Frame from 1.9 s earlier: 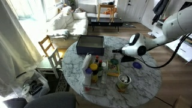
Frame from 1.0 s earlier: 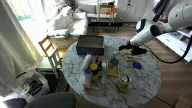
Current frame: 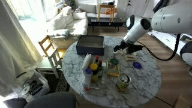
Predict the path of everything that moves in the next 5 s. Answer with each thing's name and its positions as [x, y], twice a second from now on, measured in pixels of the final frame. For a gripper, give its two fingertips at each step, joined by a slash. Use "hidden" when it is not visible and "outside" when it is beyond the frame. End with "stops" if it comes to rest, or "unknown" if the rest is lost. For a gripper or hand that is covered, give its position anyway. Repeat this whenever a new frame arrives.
small white-capped spice bottle: [115, 55] [115, 55] [115, 55] [115, 55] [115, 55] [115, 55] [112, 52] [106, 48] [101, 49] [98, 55] [98, 62]
gripper: [122, 49]/[115, 52] [122, 52]/[116, 54] [121, 53]/[115, 55] [118, 51]/[112, 53] [117, 52]/[112, 54] [117, 52]/[115, 54] [114, 49]/[111, 50] [108, 41]/[106, 42] [101, 44]/[99, 46] [99, 47]/[99, 50] [97, 56]/[97, 60]

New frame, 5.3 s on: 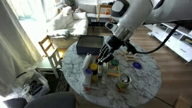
small white-capped spice bottle: [100, 68] [100, 68] [100, 74] [99, 79] [98, 83] [98, 84] stops
gripper: [98, 61]/[99, 64] [99, 61]/[100, 65] [99, 67]/[100, 71] [97, 73]/[98, 77] [96, 76]/[97, 81] [97, 78]/[98, 82] [95, 78]/[96, 82] [95, 79]/[96, 85] [95, 76]/[98, 87] [98, 77]/[103, 88] [103, 72]/[108, 83]

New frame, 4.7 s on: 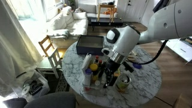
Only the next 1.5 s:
gripper: [100, 77]/[105, 87] [107, 65]/[112, 75] [114, 58]/[116, 67] [118, 53]/[116, 60]

